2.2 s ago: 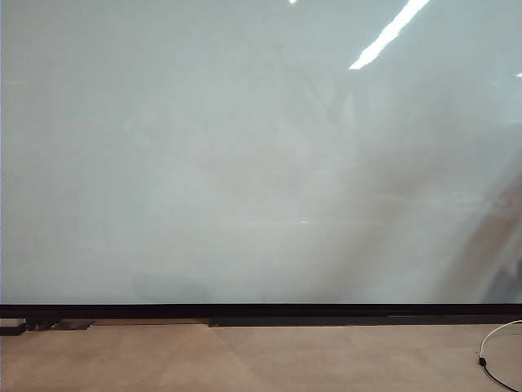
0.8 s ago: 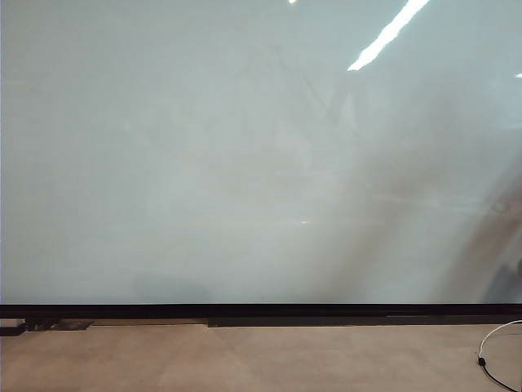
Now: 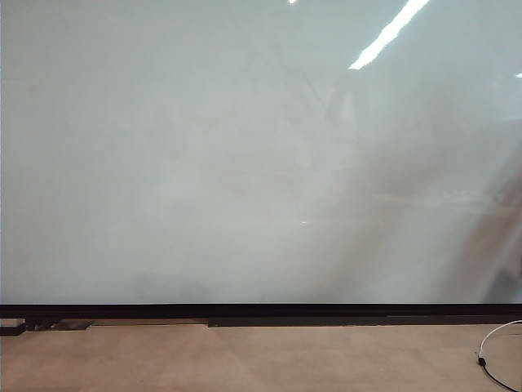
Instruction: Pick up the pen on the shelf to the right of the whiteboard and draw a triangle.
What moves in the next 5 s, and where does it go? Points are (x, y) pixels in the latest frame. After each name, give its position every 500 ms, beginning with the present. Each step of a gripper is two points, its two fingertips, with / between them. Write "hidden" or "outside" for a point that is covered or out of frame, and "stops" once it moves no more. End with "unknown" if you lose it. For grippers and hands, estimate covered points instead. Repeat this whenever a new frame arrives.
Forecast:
white marker pen: hidden hidden hidden hidden hidden hidden hidden hidden hidden (445, 68) (358, 64)
robot's right gripper: outside outside outside outside outside outside outside outside outside outside (361, 41)/(366, 44)

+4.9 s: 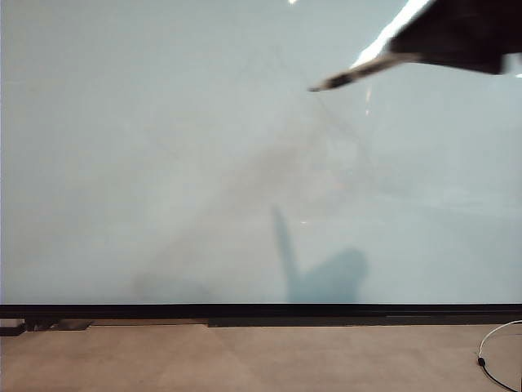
white marker pen: (367, 69) (318, 45) (293, 29) (287, 36) (292, 40) (281, 67) (272, 87) (265, 103) (257, 117) (252, 108) (251, 105)
robot's right gripper: (389, 41)/(393, 45) (313, 36)/(318, 38) outside (294, 20)/(299, 22) (299, 27)/(304, 29) (291, 57)/(296, 58) (276, 97)/(281, 99) (272, 103)/(276, 105) (259, 123)/(264, 124) (266, 112)/(271, 113) (254, 103)/(258, 104)

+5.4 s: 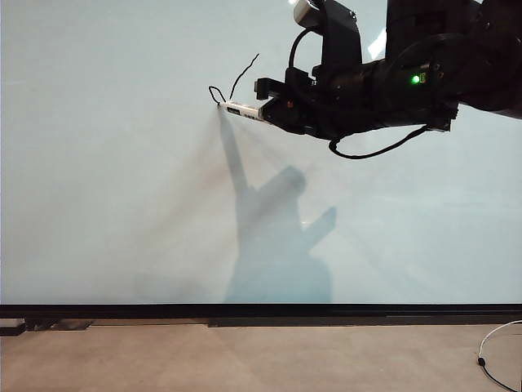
white marker pen: (253, 114) (246, 127) (222, 156) (199, 179) (196, 194) (196, 193) (202, 194) (243, 193) (286, 197) (331, 206) (392, 202)
robot's right gripper: (261, 114)/(266, 115) (260, 123)/(265, 124) (227, 159)/(232, 160) (209, 186)/(214, 186) (208, 199)/(213, 200) (208, 196)/(213, 197) (209, 196)/(214, 197) (251, 192)/(255, 193) (291, 199)/(296, 200) (338, 206)/(343, 206) (396, 201)/(401, 201)

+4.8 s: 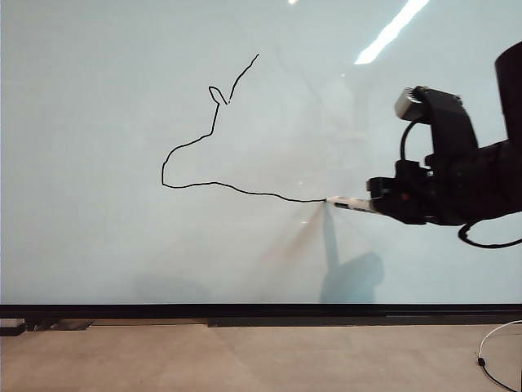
white marker pen: (365, 206) (428, 196) (435, 181) (347, 101) (312, 65) (299, 73) (302, 64) (301, 65) (309, 84) (321, 93) (360, 122)
robot's right gripper: (372, 206)/(377, 206) (436, 196)/(441, 196) (446, 182)/(451, 182) (341, 85)/(346, 87) (323, 61)/(327, 62) (308, 71)/(312, 73) (310, 64)/(313, 65) (312, 65)/(316, 66) (316, 81)/(320, 82) (330, 92)/(334, 93) (369, 122)/(373, 123)

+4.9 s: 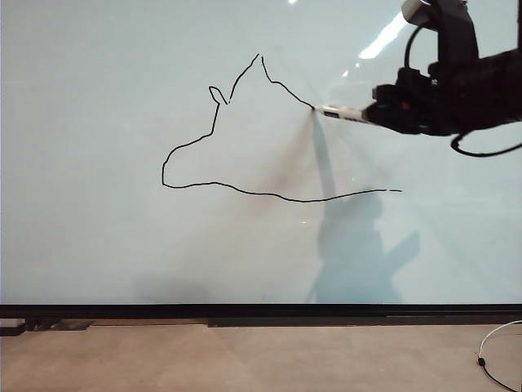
white marker pen: (354, 115) (385, 150) (416, 173) (399, 154) (388, 185) (459, 201) (481, 202) (519, 164) (520, 143) (520, 122) (520, 96)
robot's right gripper: (364, 114)/(368, 115) (389, 147)/(394, 147) (425, 174)/(430, 174) (410, 151)/(414, 151) (403, 187)/(408, 187) (467, 203)/(472, 203) (492, 203)/(497, 203) outside outside outside outside

